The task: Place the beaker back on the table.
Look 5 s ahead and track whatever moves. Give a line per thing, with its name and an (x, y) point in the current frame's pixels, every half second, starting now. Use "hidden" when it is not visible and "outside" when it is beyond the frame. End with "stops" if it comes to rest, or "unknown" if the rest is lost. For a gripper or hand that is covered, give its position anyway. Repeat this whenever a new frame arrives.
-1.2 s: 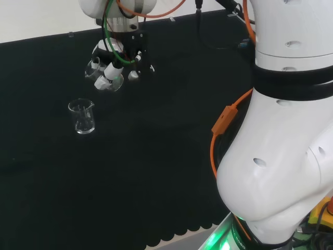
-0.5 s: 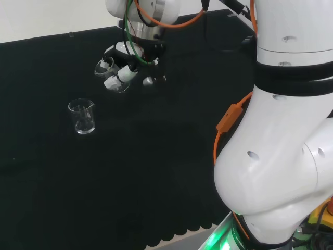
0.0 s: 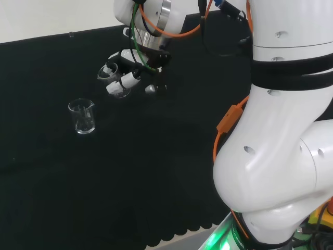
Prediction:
clear glass beaker: (114, 80) (111, 83) (109, 86) (110, 89) (111, 91) (111, 93) (110, 95) (110, 96) (110, 96) (111, 96) (113, 96)
robot's hand: (106, 79) (101, 82) (100, 85) (102, 87) (102, 89) (103, 91) (102, 92) (102, 94) (102, 96) (107, 98) (111, 96)

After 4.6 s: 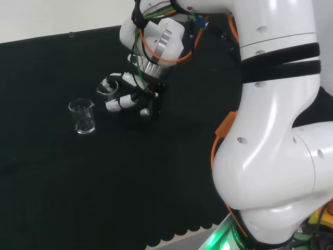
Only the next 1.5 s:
robot's hand: (107, 98) (111, 94) (109, 91) (114, 82)

